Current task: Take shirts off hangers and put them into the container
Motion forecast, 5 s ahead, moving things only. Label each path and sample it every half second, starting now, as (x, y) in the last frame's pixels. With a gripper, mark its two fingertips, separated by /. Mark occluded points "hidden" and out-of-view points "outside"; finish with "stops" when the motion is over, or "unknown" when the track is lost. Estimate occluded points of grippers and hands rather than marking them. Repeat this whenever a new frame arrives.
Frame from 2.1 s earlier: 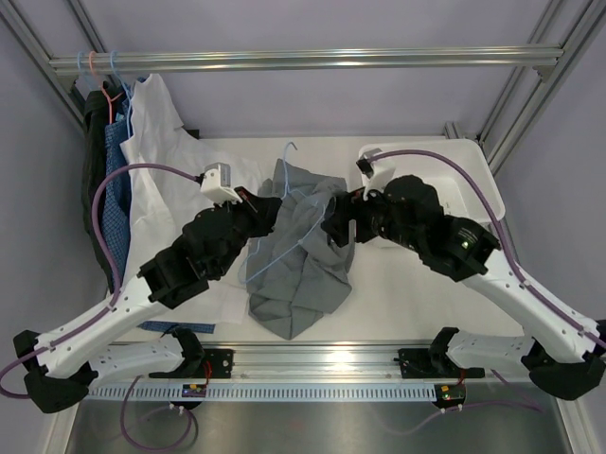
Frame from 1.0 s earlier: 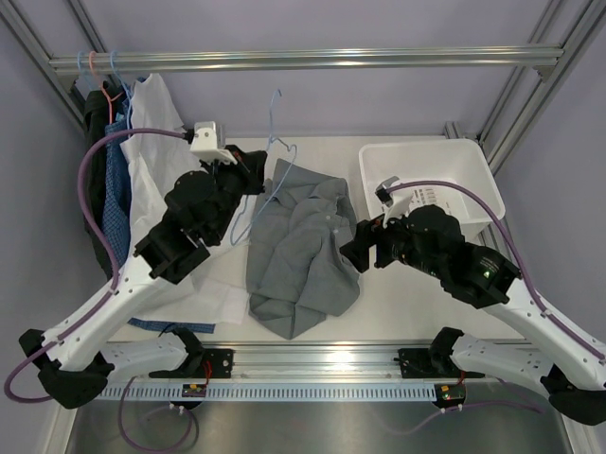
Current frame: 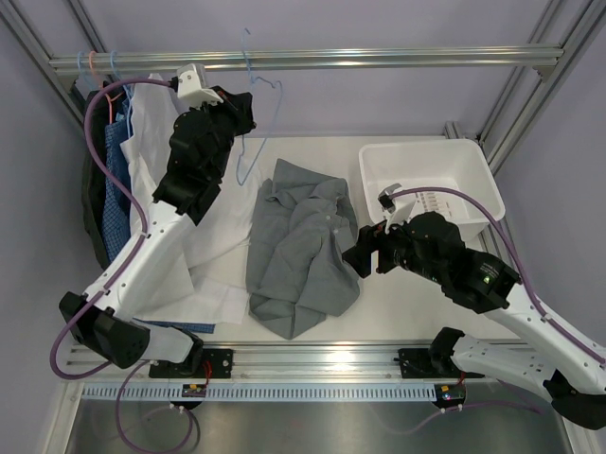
light blue wire hanger: (258, 113) (258, 116) (259, 118) (258, 122) (254, 125) (254, 125) (257, 125) (251, 125) stops
grey shirt: (301, 248) (301, 248) (301, 248) (299, 247) (305, 249) (348, 234) (400, 204) (397, 210) (396, 210) (396, 207) (396, 203)
robot's left gripper: (246, 94)/(247, 94) (244, 113)/(247, 112) (180, 149)/(216, 138) (179, 234)/(215, 230) (177, 249)/(212, 245) (175, 239)/(210, 235) (177, 234)/(212, 230) (180, 242)/(214, 237) (188, 240)/(222, 236) stops
robot's right gripper: (344, 254)/(367, 241) (340, 258)/(365, 246) (322, 259)/(352, 251) (297, 251)/(327, 250) (309, 253)/(309, 253) (353, 187)/(353, 187) (457, 142)/(457, 142) (422, 180)/(444, 188) (406, 207)/(438, 218) (359, 270)/(389, 277) (359, 254)/(377, 260)

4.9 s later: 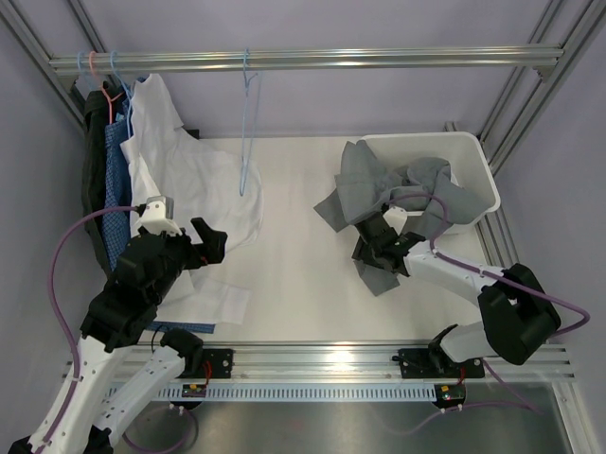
grey shirt: (396, 203) (396, 203) (396, 203) (396, 203) (396, 202) (398, 194) stops
robot's left gripper: (191, 237)/(225, 233) (189, 237)/(223, 233) (187, 241)/(221, 239) (187, 243)/(221, 240) (187, 244)/(221, 242) (187, 244)/(221, 242) (185, 248)/(218, 246) stops
robot's right gripper: (359, 254)/(377, 260) (365, 249)/(394, 255) (354, 282)/(384, 278) (355, 280)/(380, 281) (374, 281)/(374, 281) (407, 199)/(407, 199) (427, 163)/(427, 163) (390, 158)/(416, 160) (341, 188)/(371, 176) (350, 193)/(371, 182) (369, 177)/(373, 175)

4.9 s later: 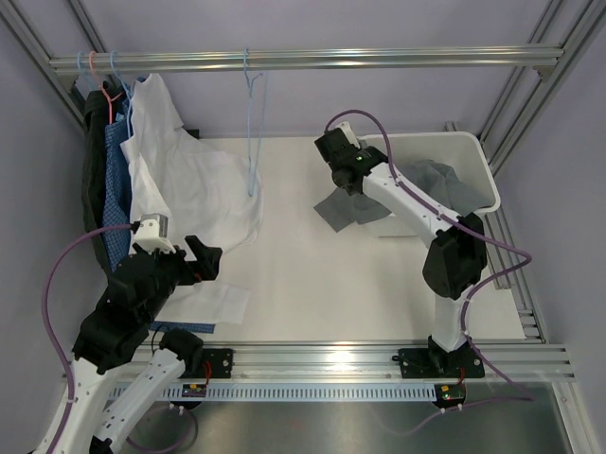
grey shirt: (398, 190) (396, 188) (396, 189) (396, 189) (396, 189) (396, 189) (397, 189) (405, 188) (418, 185) stops
robot's right gripper: (363, 180)/(370, 177) (421, 170)/(421, 170) (406, 205)/(409, 205) (352, 164)/(378, 159) (312, 220)/(330, 211) (316, 217)/(335, 208) (323, 215)/(332, 211) (337, 195)/(337, 195) (431, 156)/(431, 156) (435, 188)/(435, 188) (424, 184)/(450, 194)

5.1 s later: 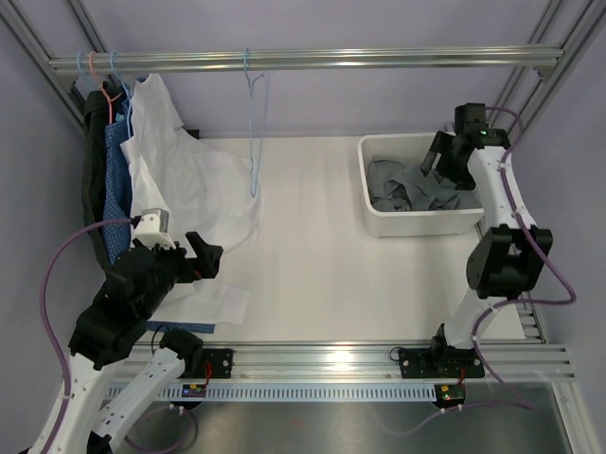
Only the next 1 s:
robot's left gripper: (186, 249)/(221, 247) (161, 244)/(199, 240) (135, 258)/(176, 251)
robot's right gripper: (427, 175)/(456, 187) (461, 185)/(500, 197) (461, 229)/(502, 234)

